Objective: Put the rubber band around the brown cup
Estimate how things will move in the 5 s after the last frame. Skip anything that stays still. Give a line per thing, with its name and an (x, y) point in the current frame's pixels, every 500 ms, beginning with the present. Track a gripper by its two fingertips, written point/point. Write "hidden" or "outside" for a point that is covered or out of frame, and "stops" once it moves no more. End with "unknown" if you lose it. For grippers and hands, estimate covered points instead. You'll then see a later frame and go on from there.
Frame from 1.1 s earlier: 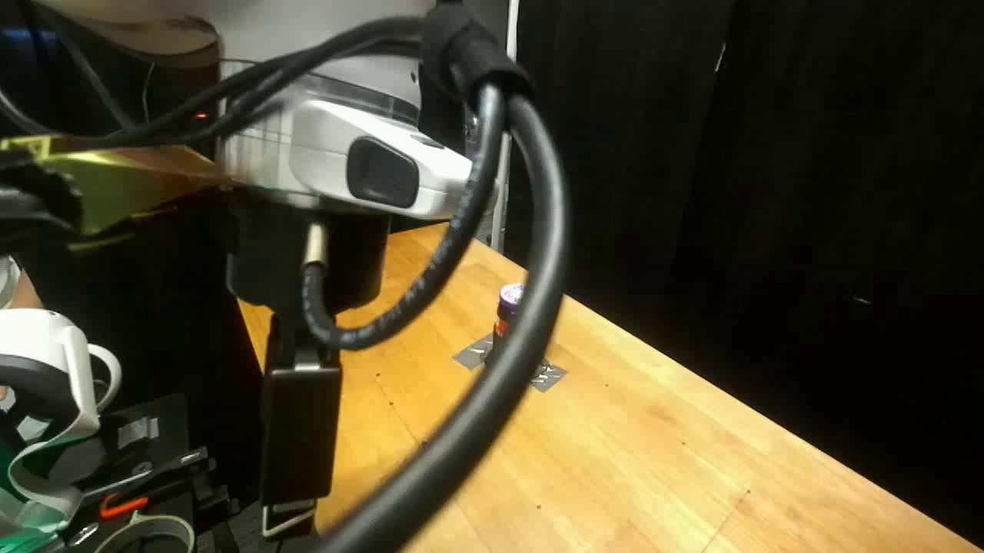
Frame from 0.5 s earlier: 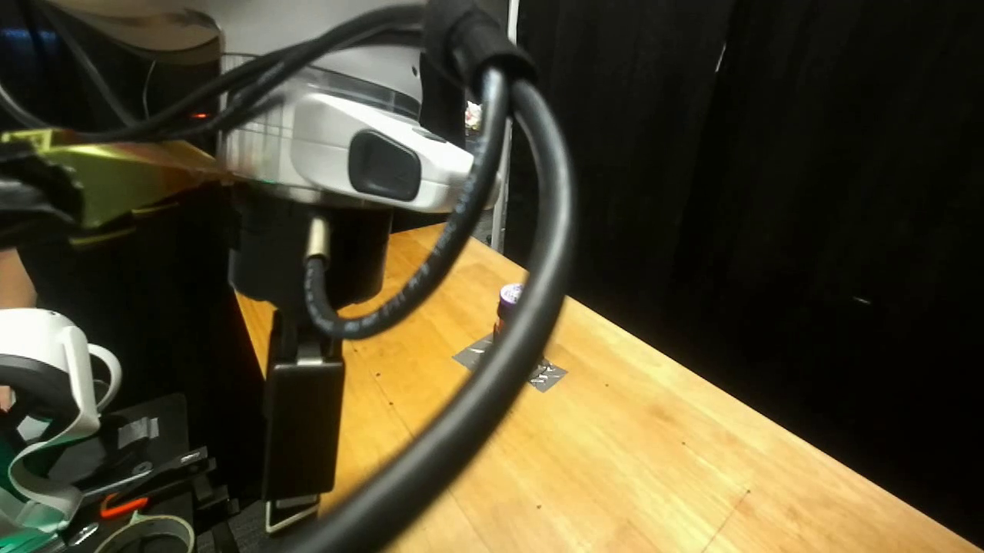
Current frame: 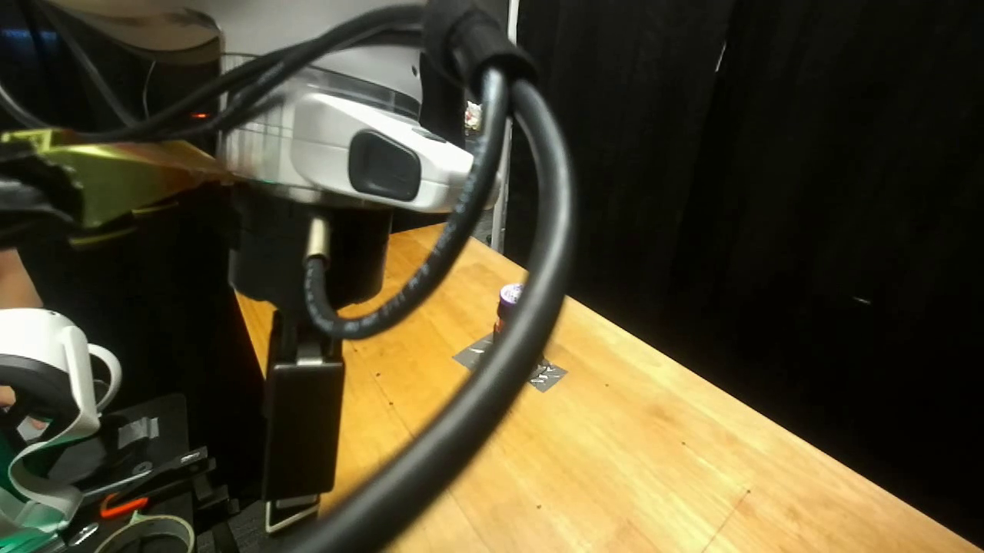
rubber band: (292, 485) (325, 438) (423, 330) (464, 297) (501, 279) (524, 296) (528, 302) (518, 306) (511, 316) (507, 332) (514, 334)
gripper: (292, 526)/(295, 424) (334, 471)/(322, 391) (438, 357)/(406, 316) (480, 306)/(448, 274) (517, 293)/(487, 264) (541, 312)/(511, 283) (544, 320)/(513, 293) (534, 322)/(503, 295) (525, 335)/(492, 306) (516, 348)/(490, 325) (504, 342)/(498, 336)

